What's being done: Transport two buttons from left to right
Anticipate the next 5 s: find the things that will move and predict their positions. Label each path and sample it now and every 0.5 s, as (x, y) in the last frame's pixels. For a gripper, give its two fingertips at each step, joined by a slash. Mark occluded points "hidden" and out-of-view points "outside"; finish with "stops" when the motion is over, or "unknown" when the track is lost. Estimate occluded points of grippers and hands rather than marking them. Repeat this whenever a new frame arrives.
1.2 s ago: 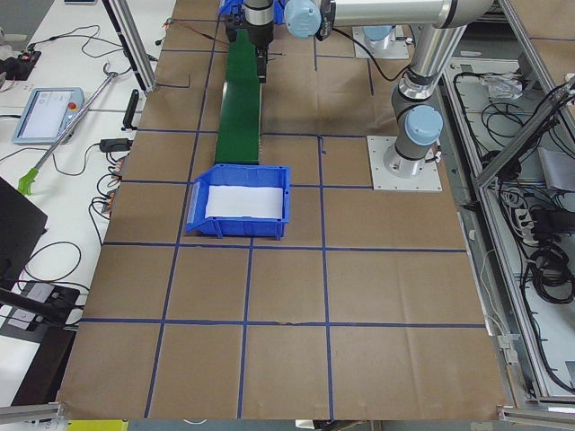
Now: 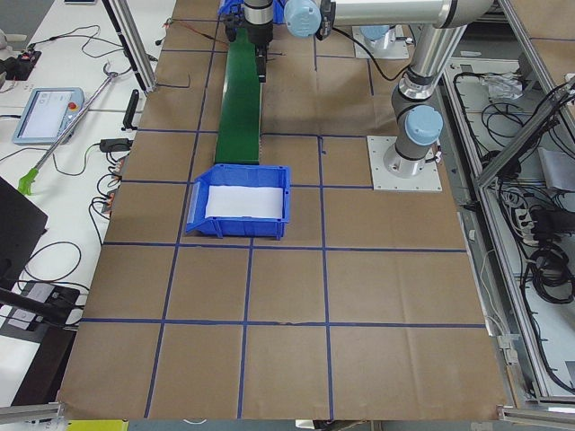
robot's right gripper: outside outside (249, 1)/outside outside outside outside outside outside outside stops

